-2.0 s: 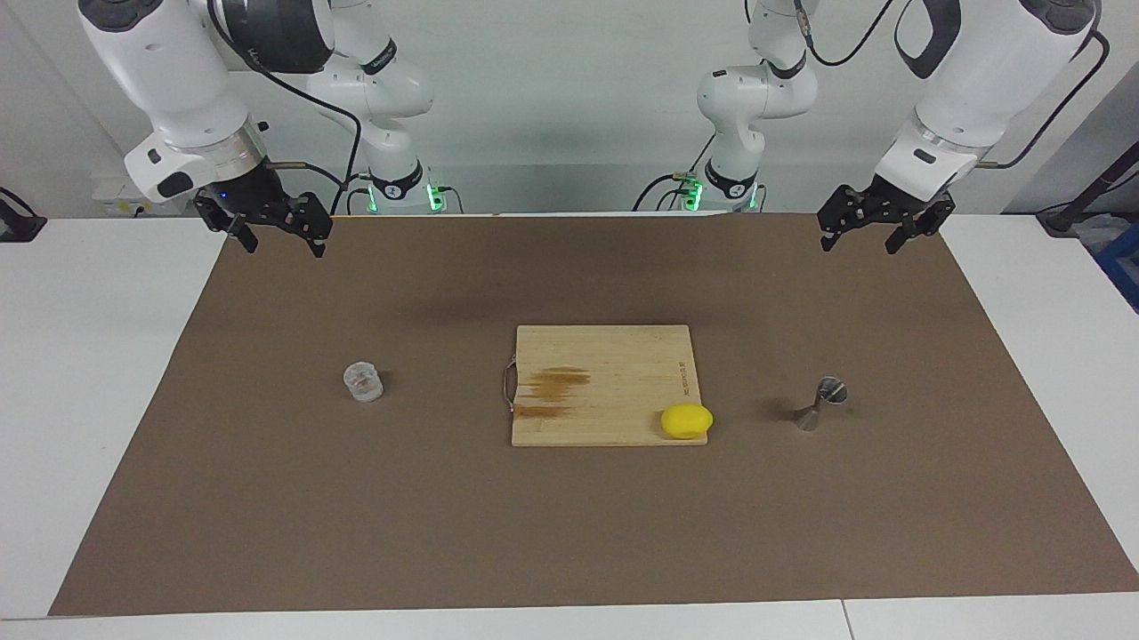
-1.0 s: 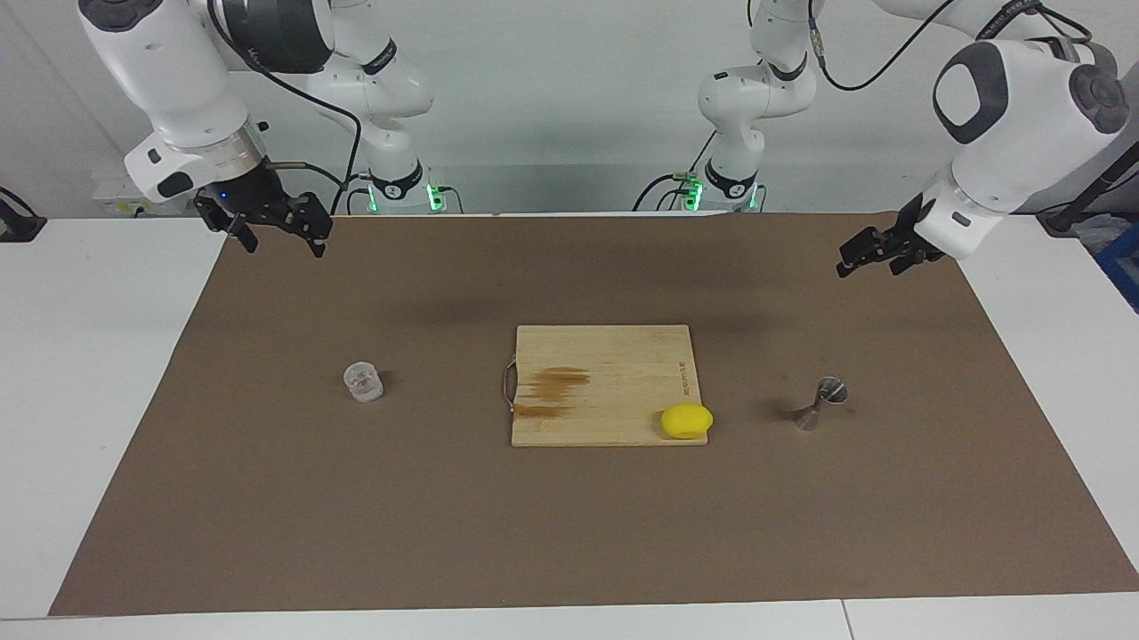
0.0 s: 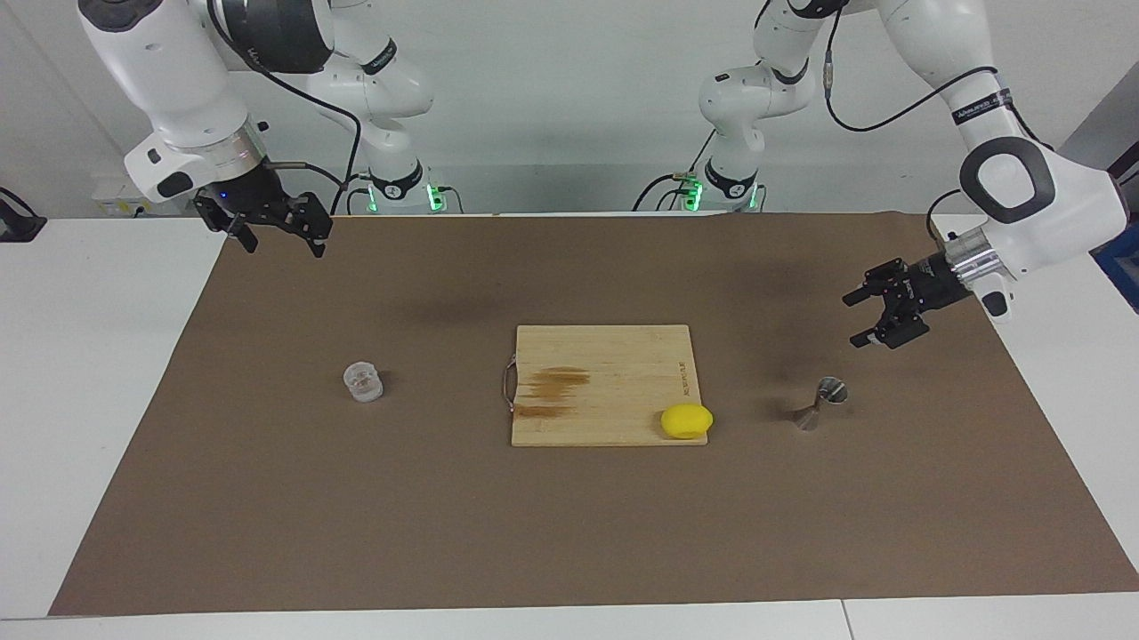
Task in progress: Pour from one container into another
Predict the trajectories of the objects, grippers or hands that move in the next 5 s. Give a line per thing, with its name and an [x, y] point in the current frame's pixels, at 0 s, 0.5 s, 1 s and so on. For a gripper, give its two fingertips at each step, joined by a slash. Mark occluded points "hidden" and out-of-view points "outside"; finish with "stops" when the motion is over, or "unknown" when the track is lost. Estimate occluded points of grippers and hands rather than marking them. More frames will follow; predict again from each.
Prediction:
metal jigger: [820, 404] [820, 404] [820, 404] [820, 404] [820, 404] [820, 404] [820, 404] [819, 405] [789, 403] [705, 384] [619, 376]
robot's left gripper: [868, 351]/[847, 310] [879, 381]/[842, 339] [876, 395]/[836, 355] [864, 409]/[822, 369] [858, 412]/[817, 372] [854, 412]/[815, 375] [844, 409]/[817, 383] [841, 408]/[818, 386] [783, 396]/[765, 370] [692, 386]/[678, 357] [604, 380]/[591, 352]
robot's right gripper: [255, 248]/[318, 252] [255, 248]/[318, 252] [255, 248]/[318, 252] [255, 248]/[318, 252] [255, 248]/[318, 252] [255, 248]/[318, 252] [255, 248]/[317, 252] [255, 248]/[317, 252] [255, 246]/[317, 251] [263, 244]/[318, 259] [277, 264]/[311, 294]

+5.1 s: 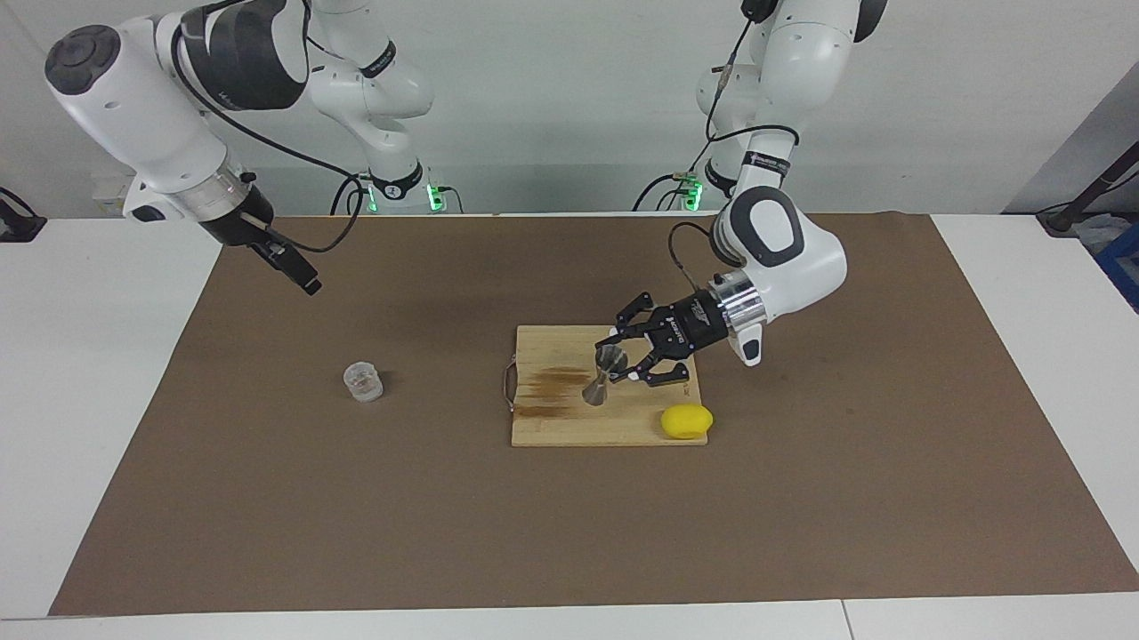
metal jigger: [602, 375] [548, 370] stops
small clear cup: [363, 380] [363, 380] [363, 380] [363, 380] [363, 380] [363, 380] [363, 380] [363, 379] [363, 375] [366, 374] [419, 377]
robot's left gripper: [587, 377]/[575, 350] [552, 376]/[540, 350] [546, 382]/[534, 357] [548, 384]/[536, 360] [560, 393]/[538, 349] [562, 393]/[538, 347] [593, 377]/[567, 330] [682, 379]/[661, 338] [785, 367]/[775, 331] [836, 328]/[836, 293] [837, 300]/[882, 283]
robot's right gripper: [282, 270]/[312, 302] [296, 324]/[303, 367] [308, 357]/[302, 403] [330, 370]/[323, 416] [348, 374]/[342, 417] [356, 369]/[352, 410] [363, 364]/[361, 405] [366, 363]/[365, 404] [367, 374]/[365, 396] [379, 371]/[375, 395] [429, 375]/[423, 401]

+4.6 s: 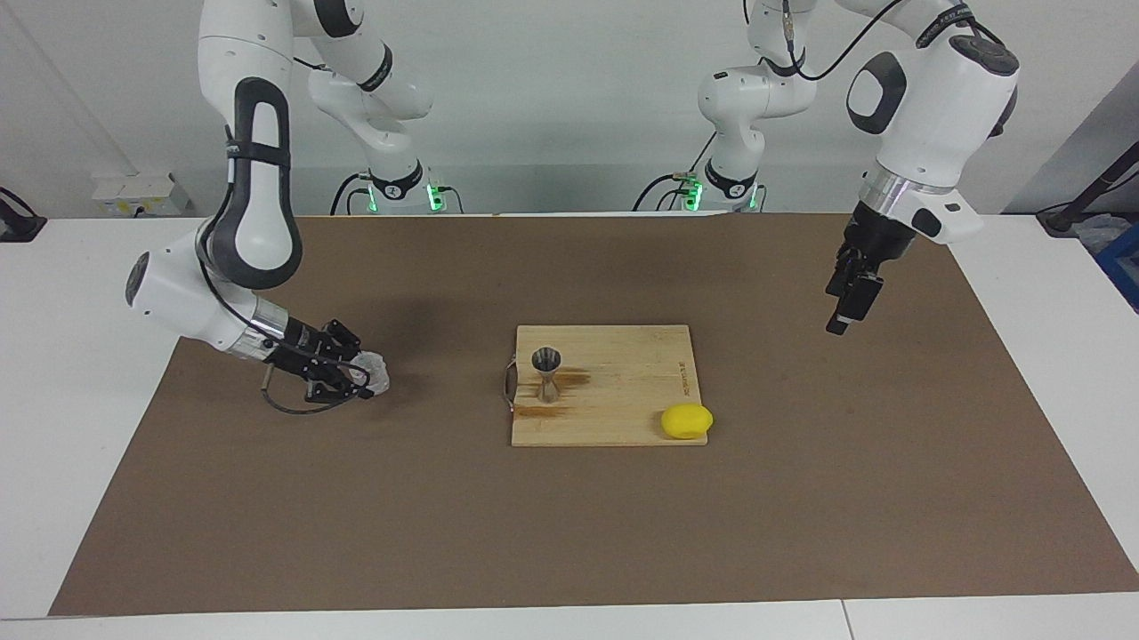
small clear cup: [368, 373] [435, 378] [471, 379] [498, 375] [514, 370] stops
robot's left gripper: [834, 323]/[844, 291] [839, 285]/[893, 274] [842, 225]/[902, 218] stops
robot's right gripper: [394, 371]/[389, 396] [439, 376]/[432, 403] [480, 378]/[473, 404] [502, 373]/[498, 398] [509, 370]/[509, 394] [506, 371]/[508, 394] [509, 370]/[513, 392] stops

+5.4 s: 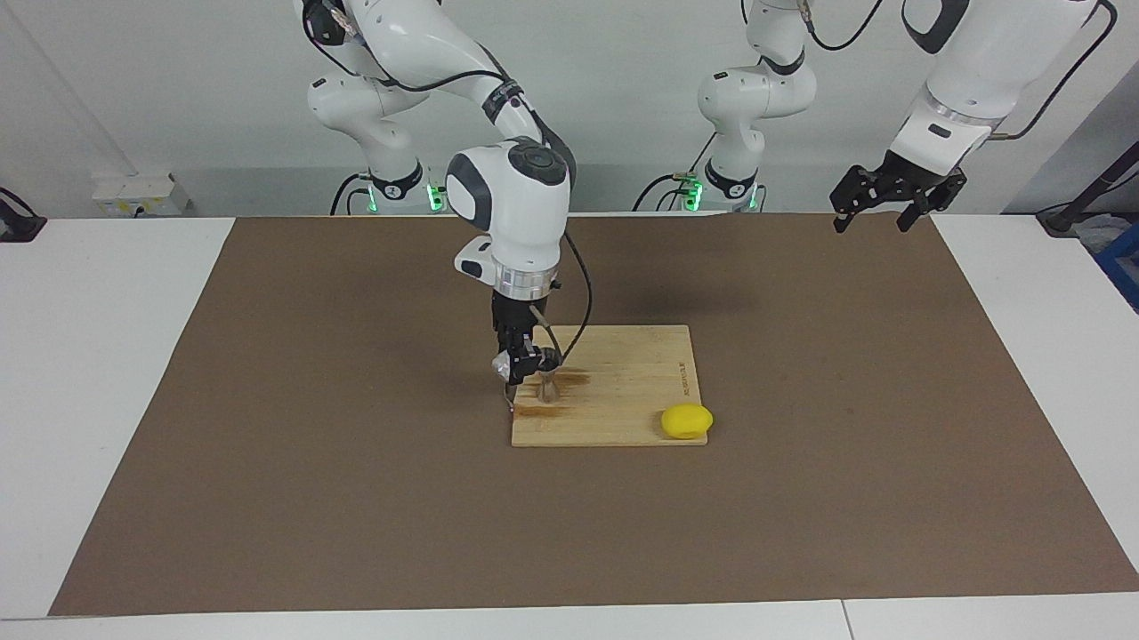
small clear cup: [514, 363] [516, 361] [518, 359] [500, 368] [455, 373] [409, 378] [365, 382] stops
robot's right gripper: [505, 361]/[514, 382] [507, 359]/[514, 381] [504, 361]/[506, 385] [470, 375]/[466, 401] [408, 383]/[403, 409] [379, 378]/[374, 402] [374, 378]/[370, 401] [373, 368]/[367, 405] [339, 342]/[340, 382] [352, 317]/[381, 346] [359, 309]/[405, 324]

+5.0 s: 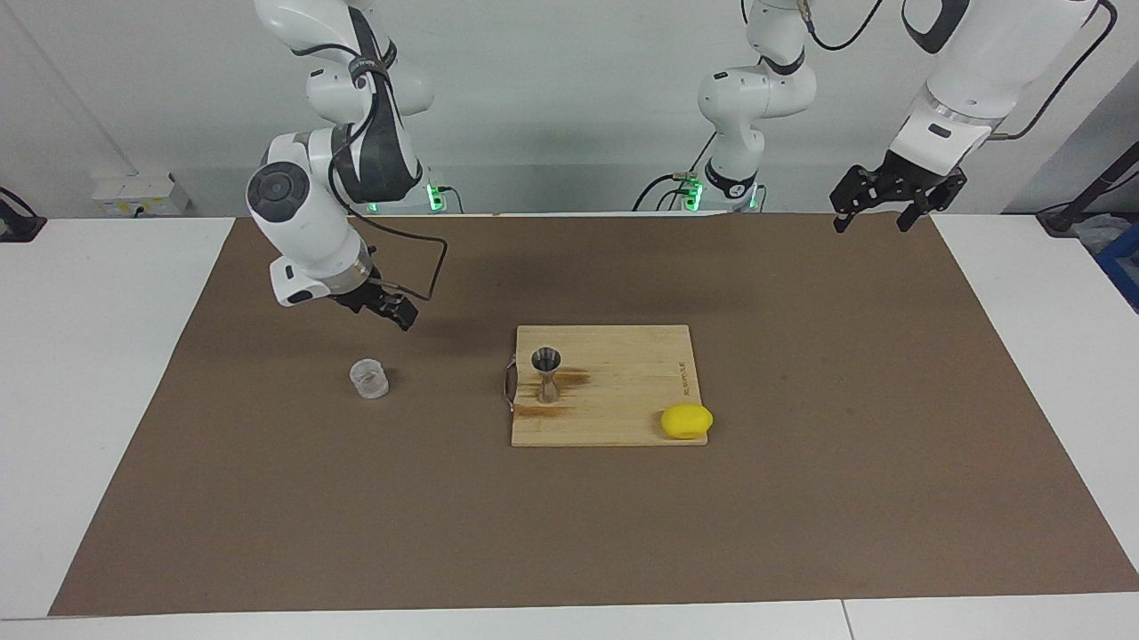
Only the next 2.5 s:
robot's right gripper: [360, 310]/[405, 326] [310, 291]/[363, 300] [232, 263]/[290, 277] [238, 241]/[300, 251] [245, 239]/[307, 247] [255, 239]/[317, 246]

